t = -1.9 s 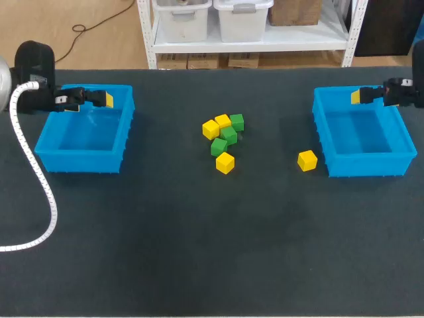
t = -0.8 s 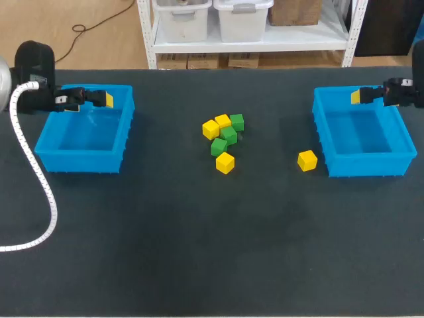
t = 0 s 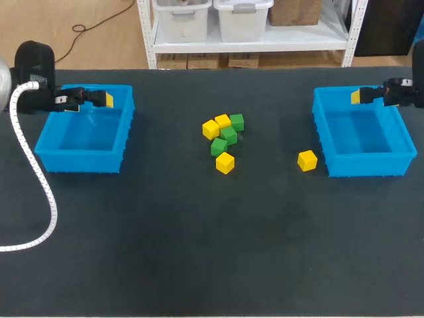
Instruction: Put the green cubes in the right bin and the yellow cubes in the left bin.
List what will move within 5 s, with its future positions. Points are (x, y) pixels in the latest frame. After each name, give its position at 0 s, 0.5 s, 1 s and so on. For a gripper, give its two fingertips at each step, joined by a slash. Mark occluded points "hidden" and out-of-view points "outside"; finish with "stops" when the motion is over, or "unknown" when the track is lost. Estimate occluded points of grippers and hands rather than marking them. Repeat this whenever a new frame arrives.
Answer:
green cube: (237, 123) (237, 123) (237, 123) (237, 123) (237, 123) (237, 123) (237, 123) (237, 123) (237, 123) (237, 123) (233, 103)
robot's right gripper: (354, 100)/(384, 102) (353, 100)/(383, 101) (331, 77)/(360, 65) (297, 59)/(316, 34) (251, 85)/(254, 56) (247, 101)/(246, 74) (243, 116)/(242, 91) (243, 129)/(243, 104) (241, 131)/(240, 105) (237, 130)/(238, 109) (232, 106)/(233, 96)

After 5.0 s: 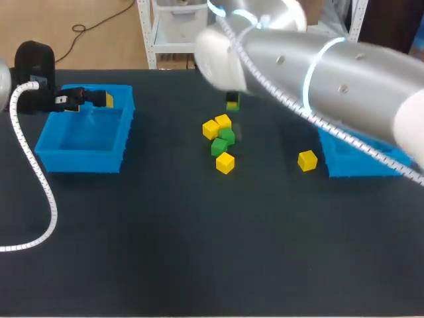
green cube: (233, 103) (283, 38) (356, 75) (369, 123) (366, 131) (366, 131) (366, 131) hidden hidden hidden (366, 131)
green cube: (219, 147) (219, 147) (219, 147) (219, 147) (219, 147) (219, 147) (219, 147) (219, 147) (219, 147) (216, 147) (224, 111)
robot's right gripper: (232, 106)/(233, 96) (279, 40)/(284, 31) (350, 74)/(360, 67) (364, 103)/(383, 95) (291, 89)/(326, 74) (247, 112)/(287, 114) (210, 130)/(250, 130) (203, 141)/(242, 140) (199, 151)/(237, 149) (208, 153)/(228, 151) (206, 116)/(219, 114)

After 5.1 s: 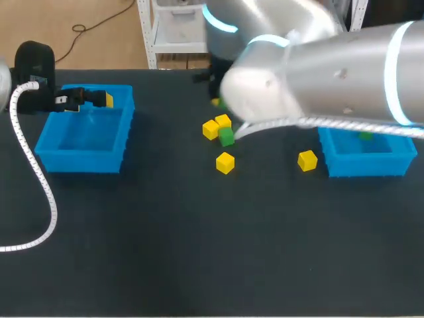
green cube: (226, 102) (327, 83) (332, 122) hidden hidden hidden hidden hidden (333, 138) stops
green cube: (227, 136) (227, 136) (227, 136) (227, 136) (227, 136) (227, 136) (227, 136) hidden hidden hidden (365, 99)
robot's right gripper: (218, 103)/(232, 101) (320, 88)/(335, 89) (350, 100)/(377, 104) (270, 93)/(310, 88) (211, 127)/(247, 117) (214, 140)/(248, 129) (218, 146)/(250, 135) (221, 143)/(242, 136) (220, 119)/(232, 114) (298, 69)/(312, 68) (359, 101)/(372, 104)

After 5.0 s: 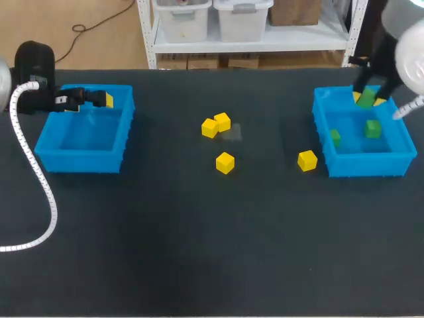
green cube: (366, 97) (358, 125) stops
yellow cube: (225, 163) (225, 163) (225, 163) (225, 163) (225, 163) (225, 163) (225, 163) (225, 163) (221, 134) (210, 103) (150, 71)
robot's left gripper: (78, 108)/(109, 104) (78, 108)/(109, 104) (76, 111)/(108, 110) (134, 104)/(162, 114) (184, 120)/(209, 132) (201, 138)/(226, 155) (207, 147)/(234, 165) (209, 153)/(237, 171) (219, 162)/(228, 169) (213, 103)/(223, 109) (143, 67)/(155, 71)
robot's right gripper: (357, 100)/(371, 103) (357, 101)/(387, 109) (353, 99)/(392, 110) stops

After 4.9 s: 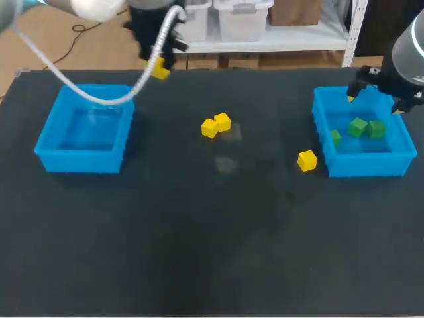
yellow cube: (158, 68) (102, 88) (86, 118) (91, 134) stops
yellow cube: (210, 129) (210, 129) (210, 129) (210, 129) (210, 129) (210, 129) (202, 126) (160, 115) (118, 104) (89, 98) (116, 117)
robot's left gripper: (156, 69)/(168, 74) (73, 86)/(87, 88) (69, 81)/(100, 86) (157, 84)/(189, 99) (193, 102)/(216, 121) (199, 122)/(222, 140) (197, 124)/(215, 136) (199, 105)/(208, 111) (122, 75)/(134, 79) (79, 95)/(96, 100) (152, 75)/(182, 92)

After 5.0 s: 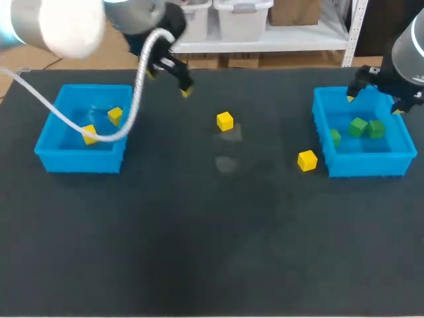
yellow cube: (225, 121) (225, 121) (225, 121) (229, 109) (200, 72) (127, 94) (93, 126) (107, 154) stops
robot's left gripper: (152, 75)/(182, 92) (202, 100)/(224, 121) (215, 109)/(234, 128) (220, 114)/(227, 121) (193, 71)/(203, 78) (88, 70)/(101, 73) (74, 99)/(97, 103) (166, 78)/(198, 96) (254, 113)/(275, 139) (272, 124)/(285, 151) (290, 132)/(304, 159)

